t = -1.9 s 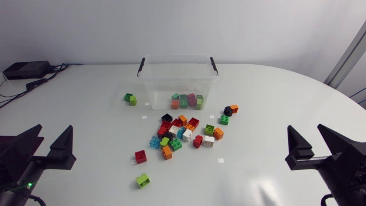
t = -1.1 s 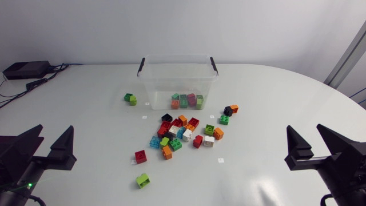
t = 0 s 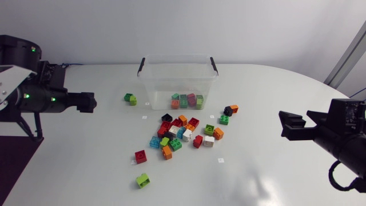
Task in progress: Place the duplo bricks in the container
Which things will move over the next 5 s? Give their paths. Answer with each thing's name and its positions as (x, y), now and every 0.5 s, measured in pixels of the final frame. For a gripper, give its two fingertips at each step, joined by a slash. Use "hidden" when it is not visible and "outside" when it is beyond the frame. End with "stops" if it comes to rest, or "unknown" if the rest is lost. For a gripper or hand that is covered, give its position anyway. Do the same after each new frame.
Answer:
red duplo brick: (141, 156) (141, 156) (141, 156) (141, 156) (142, 157) (143, 156) (141, 149) (131, 137) (126, 116) (126, 99) (134, 84)
green duplo brick: (224, 120) (224, 120) (224, 120) (224, 120) (224, 120) (224, 120) (224, 120) (224, 120) (224, 120) (223, 120) (223, 108)
robot's left gripper: (73, 106)/(99, 107) (98, 121)/(117, 133) (124, 142)/(133, 161) (135, 151)/(139, 170) (138, 156)/(140, 170) (143, 160)/(144, 168) (138, 150)/(140, 158) (129, 139)/(131, 147) (124, 118)/(127, 126) (124, 103)/(128, 110) (123, 78)/(129, 84)
robot's right gripper: (276, 115)/(305, 115) (270, 126)/(297, 125) (265, 140)/(289, 132) (258, 142)/(280, 131) (257, 143)/(278, 131) (246, 143)/(266, 130) (238, 127)/(257, 118) (227, 127)/(241, 116) (222, 131)/(230, 118) (220, 130)/(225, 119) (222, 129)/(224, 124)

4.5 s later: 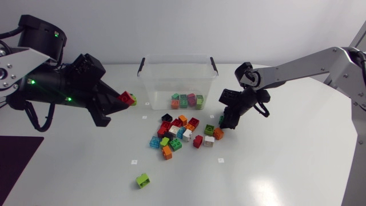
red duplo brick: (126, 99) (134, 84) (141, 69) (150, 57) (163, 90) (161, 101) stops
green duplo brick: (223, 120) (223, 108) (224, 96) (217, 79) (208, 51) (196, 49) (190, 69) (187, 93) (186, 98) stops
robot's left gripper: (124, 103)/(128, 110) (123, 78)/(129, 84) (131, 72)/(138, 75) (147, 62)/(153, 64) (149, 60)/(164, 65) (132, 57)/(151, 68) (127, 83)/(141, 101) (134, 120)/(138, 146) (128, 154)/(134, 179) (132, 168)/(143, 191) (138, 170)/(147, 187)
robot's right gripper: (220, 130)/(225, 119) (222, 129)/(224, 124) (230, 114)/(232, 109) (215, 89)/(219, 85) (207, 59)/(213, 55) (193, 58)/(199, 55) (188, 67)/(199, 62) (188, 66)/(206, 58) (198, 72)/(217, 63) (208, 88)/(228, 76) (214, 108)/(234, 95)

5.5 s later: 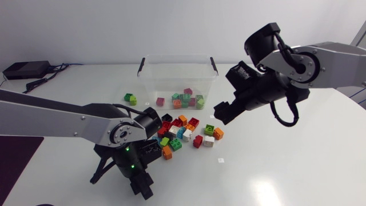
lime green duplo brick: hidden (142, 177) (141, 156) (141, 128) (142, 102) (147, 81) (154, 72) (159, 70) (168, 95) (170, 101) (170, 101)
orange duplo brick: (218, 133) (218, 133) hidden hidden (218, 134) hidden hidden (212, 77) (206, 72) (200, 66) (196, 75)
robot's left gripper: (139, 182)/(144, 193) (138, 187)/(141, 193) (135, 164)/(139, 170) (136, 131)/(141, 136) (137, 110)/(142, 114) (144, 85)/(149, 88) (153, 72)/(158, 75) (157, 64)/(164, 66) (143, 58)/(162, 65) (128, 68)/(148, 82) (133, 100)/(148, 118)
robot's right gripper: (214, 120)/(233, 107) (216, 130)/(234, 119) (216, 138)/(231, 128) (214, 142)/(228, 133) (214, 139)/(220, 135) (218, 129)/(222, 126) (217, 106)/(221, 104) (208, 83)/(213, 81) (201, 76)/(206, 74) (195, 68)/(199, 67) (189, 60)/(194, 59)

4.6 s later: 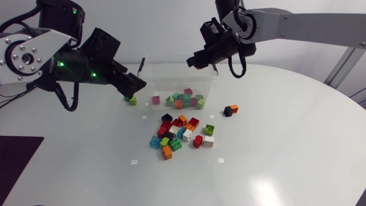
orange duplo brick: (198, 65) (196, 77) (193, 90) (192, 94) stops
translucent blue duplo brick: (155, 142) (155, 142) (155, 142) (155, 142) (155, 142) (155, 144) (156, 146) (154, 148) (144, 142) (139, 129) (142, 115)
robot's left gripper: (128, 73)/(147, 88) (133, 104)/(148, 123) (138, 121)/(150, 140) (145, 132)/(150, 155) (153, 133)/(151, 157) (156, 136)/(151, 157) (156, 146)/(152, 157) (154, 151)/(152, 159) (143, 141)/(141, 149) (138, 131)/(137, 140) (141, 116)/(141, 124)
robot's right gripper: (194, 68)/(199, 66) (188, 59)/(193, 57) (183, 62)/(199, 57) (192, 67)/(211, 59) (204, 83)/(223, 73) (211, 103)/(229, 91) (213, 125)/(228, 110) (211, 146)/(221, 129) (205, 150)/(212, 134) (206, 153)/(211, 141) (207, 150)/(209, 145)

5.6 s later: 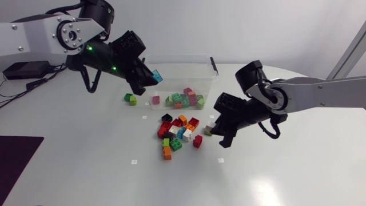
translucent blue duplo brick: (156, 76) (159, 64) (162, 86) (165, 99) stops
white duplo brick: (210, 128) (208, 100) (202, 81) (197, 66) (192, 60) (189, 64) (191, 76) (192, 88) (193, 95) stops
robot's left gripper: (154, 79)/(157, 85) (156, 67)/(161, 72) (157, 58)/(166, 63) (147, 57)/(164, 68) (135, 70)/(152, 87) (142, 101)/(154, 122) (147, 115)/(156, 135) (150, 123)/(159, 141) (154, 122)/(165, 139) (156, 123)/(167, 137) (159, 131)/(165, 137)
robot's right gripper: (211, 135)/(213, 130) (207, 108)/(210, 104) (201, 85)/(205, 82) (196, 74)/(200, 72) (192, 66)/(196, 65) (185, 68)/(196, 64) (194, 58)/(213, 51) (215, 73)/(235, 66) (222, 87)/(242, 80) (224, 101)/(243, 94) (225, 105)/(244, 97)

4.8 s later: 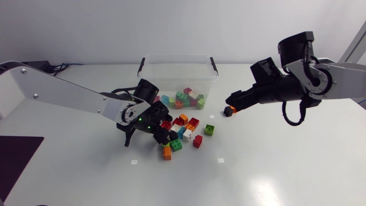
red duplo brick: (164, 132) hidden (155, 116) (149, 101) (146, 95) (143, 88) (142, 76) (148, 64) (155, 71) (169, 93) (177, 98)
black duplo brick: (228, 112) (228, 112) (228, 112) (228, 112) (228, 112) (228, 112) (230, 107) (226, 91) (218, 76) (206, 66) (198, 63)
robot's left gripper: (158, 128)/(167, 138) (159, 133)/(162, 137) (155, 119)/(159, 123) (148, 103)/(152, 107) (144, 97)/(149, 101) (143, 94)/(147, 99) (142, 79)/(147, 83) (148, 69)/(153, 72) (154, 63)/(159, 65) (144, 57)/(161, 64) (117, 54)/(137, 62)
robot's right gripper: (224, 104)/(243, 97) (224, 110)/(242, 103) (220, 113)/(236, 108) (221, 117)/(234, 112) (222, 115)/(233, 111) (223, 116)/(228, 114) (226, 110)/(231, 109) (222, 91)/(227, 89) (213, 80)/(218, 78) (202, 68)/(207, 67) (192, 66)/(197, 64)

